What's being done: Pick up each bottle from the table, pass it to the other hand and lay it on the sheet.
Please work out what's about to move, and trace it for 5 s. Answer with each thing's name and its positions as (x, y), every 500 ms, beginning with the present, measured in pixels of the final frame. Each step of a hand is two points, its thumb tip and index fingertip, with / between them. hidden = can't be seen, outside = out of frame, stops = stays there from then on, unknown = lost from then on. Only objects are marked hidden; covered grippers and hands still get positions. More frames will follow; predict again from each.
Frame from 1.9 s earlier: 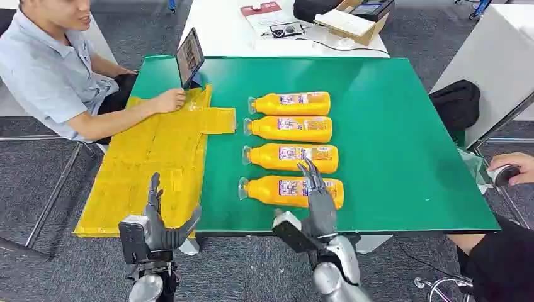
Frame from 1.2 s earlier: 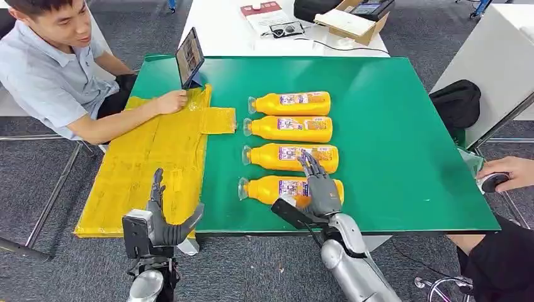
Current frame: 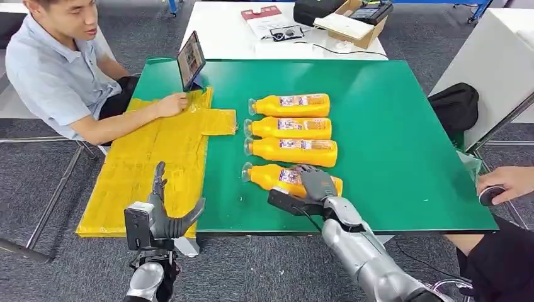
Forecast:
orange detergent bottle: (293, 182) (292, 182) (280, 180) (268, 179) (250, 178) (235, 178) (209, 186) (199, 190) (194, 192) (190, 184) (187, 177)
left robot hand: (203, 199)/(162, 163) (204, 198)/(163, 162) (207, 200)/(170, 162) (211, 201)/(178, 163) (223, 207)/(193, 167) (241, 221)/(213, 177) (238, 217)/(215, 166) (230, 210)/(212, 166) (222, 203)/(207, 169) (216, 199)/(198, 167) (209, 194)/(189, 165)
right robot hand: (284, 194)/(291, 168) (284, 194)/(291, 169) (278, 197)/(284, 167) (272, 200)/(277, 166) (260, 202)/(266, 165) (246, 203)/(252, 164) (233, 213)/(225, 170) (223, 220)/(212, 171) (214, 225)/(204, 171) (212, 238)/(202, 177) (211, 251)/(199, 183)
human hand on the right: (493, 202)/(478, 191) (499, 207)/(481, 199) (510, 207)/(497, 198) (522, 208)/(512, 197) (530, 214)/(524, 202) (529, 243)/(524, 228) (531, 255)/(527, 242) (532, 254)/(528, 242) (533, 250)/(530, 239) outside outside

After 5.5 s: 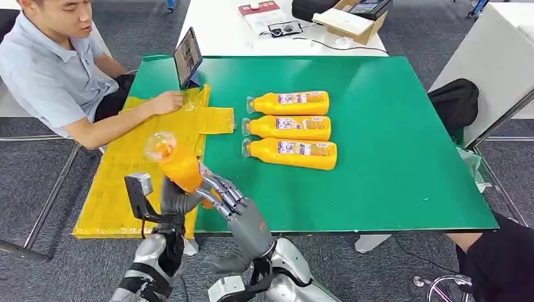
orange detergent bottle: (184, 169) (178, 153) (174, 150) (173, 164) (173, 172) (173, 177) (172, 178) (172, 177) (171, 177) (169, 170) (162, 137)
orange detergent bottle: (290, 153) (290, 153) (290, 153) (290, 153) (290, 153) (291, 153) (294, 154) (294, 162) (292, 175) (291, 185) (292, 184)
round black and white device: hidden hidden hidden hidden hidden (486, 294) hidden hidden hidden (490, 183) (481, 183)
left robot hand: (203, 190)/(179, 163) (189, 170)/(178, 139) (178, 166)/(176, 133) (180, 180)/(178, 145) (192, 186)/(190, 147) (197, 179)/(189, 141) (187, 154)/(170, 123) (172, 149)/(141, 121) (152, 158)/(105, 130) (138, 165)/(79, 137) (145, 164)/(88, 136)
right robot hand: (209, 264)/(196, 189) (203, 271)/(192, 195) (204, 277)/(192, 198) (212, 277)/(199, 198) (217, 270)/(206, 196) (217, 267)/(211, 196) (212, 272)/(213, 200) (231, 257)/(236, 190) (265, 229)/(274, 171) (292, 205)/(304, 155) (292, 198)/(303, 155)
human hand on the left: (180, 93)/(183, 99) (181, 93)/(183, 99) (181, 93)/(184, 99) (181, 92)/(184, 98) (180, 90)/(184, 96) (195, 100)/(200, 108) (233, 127)/(238, 140) (249, 145)/(253, 161) (249, 157)/(251, 175) (241, 160)/(241, 179) (202, 129)/(196, 144)
human hand on the right: outside outside outside outside outside (504, 294)/(469, 293) outside outside outside (496, 191)/(476, 178) (485, 192)/(466, 179)

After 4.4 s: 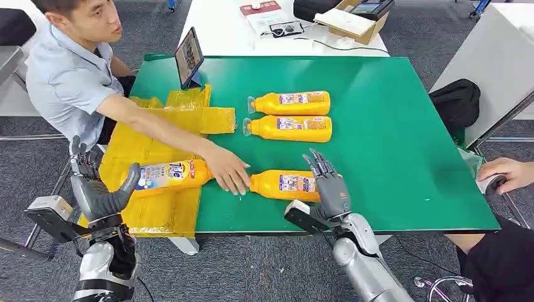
orange detergent bottle: (171, 177) (163, 143) (160, 109) (165, 99) stops
orange detergent bottle: (291, 185) (292, 184) (293, 182) (294, 177) (295, 172) (292, 168) (274, 169) (250, 177) (226, 187) (203, 197) (199, 194)
round black and white device: (492, 183) (483, 183) (475, 184) (478, 185) (481, 186) (501, 178) (526, 194) hidden hidden hidden hidden
left robot hand: (136, 165)/(77, 138) (144, 164)/(86, 136) (151, 163)/(96, 135) (157, 165)/(106, 135) (161, 167)/(113, 136) (162, 169)/(115, 137) (175, 178)/(132, 145) (192, 190)/(157, 150) (209, 201)/(181, 154) (226, 213)/(206, 159) (228, 205)/(209, 160)
right robot hand: (292, 206)/(304, 155) (292, 199)/(303, 155) (292, 192)/(303, 155) (295, 189)/(304, 158) (300, 185)/(304, 161) (299, 182)/(305, 159) (283, 193)/(287, 162) (265, 203)/(264, 167) (248, 213)/(241, 173) (230, 222)/(218, 179) (221, 228)/(213, 176)
human hand on the left: (249, 166)/(249, 186) (210, 135)/(205, 151) (181, 101)/(172, 114) (185, 103)/(182, 113) (188, 113)/(189, 121) (189, 114)/(190, 122) (188, 113)/(189, 120) stops
human hand on the right: (498, 191)/(478, 178) (487, 192)/(468, 179) (478, 193)/(460, 181) (479, 194)/(463, 181) (483, 194)/(468, 181) (509, 183)/(487, 175) (524, 199)/(510, 188) (527, 222)/(516, 209) (528, 246)/(518, 229) (529, 269)/(519, 250) outside

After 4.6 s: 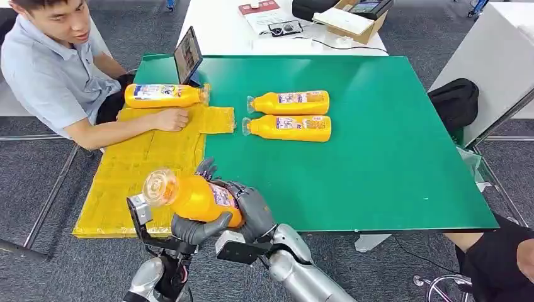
orange detergent bottle: (198, 199) (199, 192) (200, 185) (186, 175) (174, 159) (170, 156) (167, 163) (163, 170) (165, 176) stops
orange detergent bottle: (289, 128) (289, 128) (289, 128) (289, 128) (289, 128) (289, 128) (289, 128) (289, 128) (289, 128) (289, 128) (288, 145)
left robot hand: (229, 215)/(211, 159) (227, 202)/(208, 161) (225, 190)/(206, 162) (209, 175)/(183, 160) (193, 167)/(162, 148) (184, 170)/(159, 142) (176, 179)/(162, 146) (168, 187)/(165, 150) (186, 191)/(187, 148) (203, 183)/(191, 137) (190, 186)/(166, 141)
right robot hand: (227, 224)/(214, 180) (220, 229)/(213, 175) (213, 234)/(212, 170) (205, 244)/(204, 180) (201, 251)/(197, 189) (203, 251)/(198, 189) (206, 250)/(200, 188) (210, 249)/(203, 186) (217, 249)/(210, 187) (208, 253)/(213, 184) (226, 240)/(242, 175)
human hand on the left: (186, 111)/(188, 119) (186, 111)/(187, 119) (185, 111)/(187, 119) (186, 111)/(188, 119) (187, 110)/(189, 118) (187, 110)/(189, 118) (187, 110)/(189, 118) (187, 110)/(189, 118) (188, 111)/(190, 119) (187, 110)/(189, 119) (206, 128)/(207, 140)
human hand on the right: (529, 274)/(520, 254) outside outside outside outside outside outside (533, 234)/(530, 220) (532, 233)/(527, 220) outside outside

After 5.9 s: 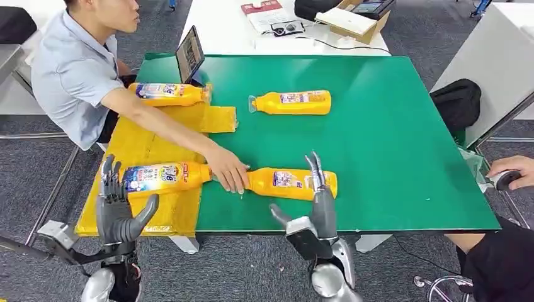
orange detergent bottle: (164, 178) (164, 179) (161, 155) (158, 132) (156, 113) stops
orange detergent bottle: (287, 184) (286, 185) (286, 182) (286, 178) (286, 175) (286, 173) (259, 164) (255, 150) (204, 185) (194, 196) (195, 185)
round black and white device: (505, 179) (493, 180) (488, 186) (482, 193) (482, 197) (500, 193) (531, 172) hidden hidden hidden hidden
left robot hand: (155, 196)/(111, 155) (154, 188)/(95, 154) (160, 184)/(105, 149) (167, 179)/(115, 144) (173, 176)/(124, 140) (179, 179)/(133, 141) (199, 199)/(163, 150) (219, 219)/(192, 164) (229, 216)/(207, 159) (228, 211)/(208, 153) (227, 200)/(206, 156)
right robot hand: (272, 207)/(306, 156) (288, 209)/(305, 163) (290, 201)/(305, 160) (292, 194)/(305, 157) (294, 188)/(305, 155) (297, 185)/(304, 161) (274, 201)/(284, 169) (262, 192)/(279, 156) (231, 219)/(231, 172) (229, 227)/(214, 175) (226, 223)/(212, 169)
human hand on the left: (249, 167)/(248, 187) (204, 159)/(209, 179) (198, 149)/(201, 164) (192, 138)/(194, 148) (187, 130)/(188, 136) (188, 131)/(189, 137) (187, 130)/(188, 136) (187, 129)/(188, 135) stops
human hand on the right: (510, 186)/(488, 175) (496, 189)/(476, 175) (490, 195)/(472, 182) (485, 201)/(468, 188) (484, 205)/(467, 194) (508, 198)/(485, 194) (526, 187)/(510, 170) (529, 227)/(523, 209) (533, 244)/(531, 234) outside outside

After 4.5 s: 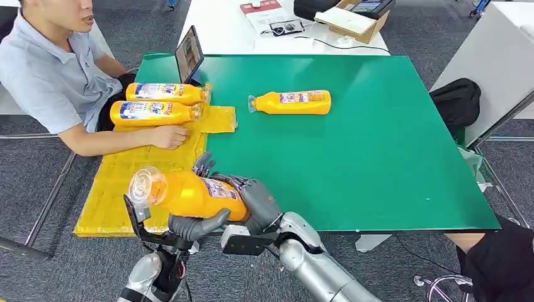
orange detergent bottle: (194, 196) (195, 185) (197, 174) (177, 163) (173, 128) (167, 146) (161, 165) (159, 174) stops
orange detergent bottle: (290, 103) (290, 103) (290, 103) (290, 103) (290, 103) (290, 103) (290, 103) (290, 103) (290, 103) (290, 103) (289, 139)
round black and white device: hidden hidden hidden hidden hidden hidden hidden hidden hidden (528, 166) (515, 172)
left robot hand: (228, 211)/(208, 153) (227, 200)/(206, 156) (227, 189)/(204, 160) (199, 182)/(167, 159) (183, 148)/(152, 119) (174, 167)/(156, 134) (165, 185)/(160, 148) (179, 191)/(181, 148) (197, 174)/(185, 131) (180, 171)/(149, 134) (155, 181)/(104, 149)
right robot hand: (229, 227)/(214, 175) (226, 223)/(212, 169) (223, 219)/(210, 163) (192, 226)/(189, 174) (189, 233)/(186, 175) (189, 236)/(189, 177) (189, 238)/(192, 178) (189, 240)/(192, 180) (189, 237)/(200, 175) (215, 225)/(241, 167) (263, 213)/(287, 161)
human hand on the left: (187, 128)/(188, 135) (185, 126)/(185, 132) (183, 123)/(183, 129) (174, 112)/(177, 118) (154, 91)/(158, 100) (152, 89)/(157, 99) (151, 87)/(156, 98) (155, 94)/(159, 103) (176, 98)/(181, 106) (232, 97)/(231, 108) (256, 137)/(251, 150)
human hand on the right: outside outside outside outside outside outside outside outside outside (527, 172)/(516, 164) (520, 179)/(502, 167)

